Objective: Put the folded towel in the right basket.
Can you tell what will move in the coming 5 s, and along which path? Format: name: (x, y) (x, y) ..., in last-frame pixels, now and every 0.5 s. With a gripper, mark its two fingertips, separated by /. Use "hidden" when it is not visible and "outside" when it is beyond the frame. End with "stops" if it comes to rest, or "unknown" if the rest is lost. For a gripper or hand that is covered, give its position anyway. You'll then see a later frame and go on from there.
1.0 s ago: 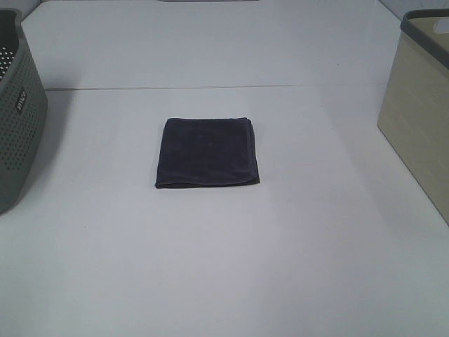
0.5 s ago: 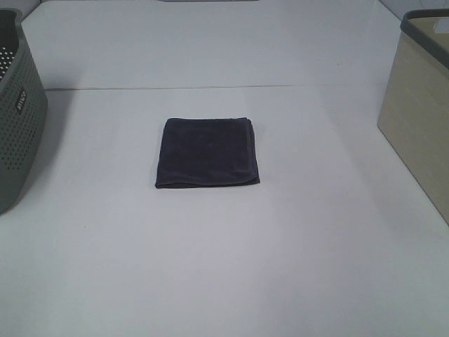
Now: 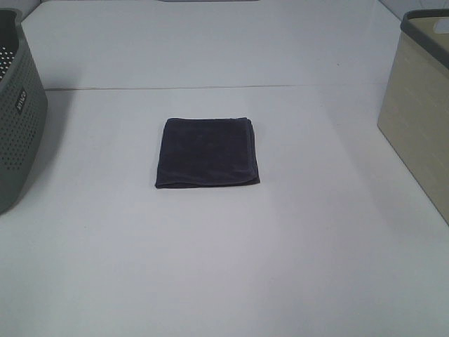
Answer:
dark navy folded towel: (208, 153) (208, 153) (208, 153) (208, 153) (208, 153) (208, 153) (208, 153) (208, 153) (200, 154) (189, 156) (178, 158)
black robot gripper: outside outside outside outside outside outside outside (255, 73)/(304, 100) (242, 93)/(281, 114) (223, 122)/(246, 135) (203, 152)/(211, 156)

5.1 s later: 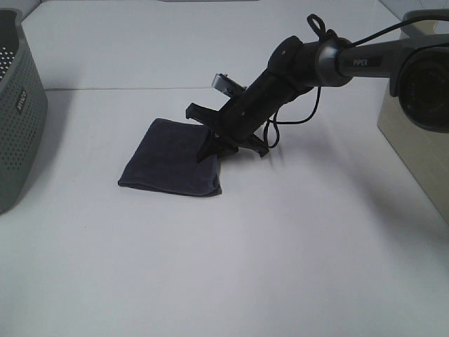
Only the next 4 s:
dark navy folded towel: (175, 159) (247, 115) (393, 1) hidden hidden hidden hidden hidden hidden
black robot gripper: (198, 160)/(202, 161) (219, 111)/(222, 113) outside outside outside outside outside outside outside

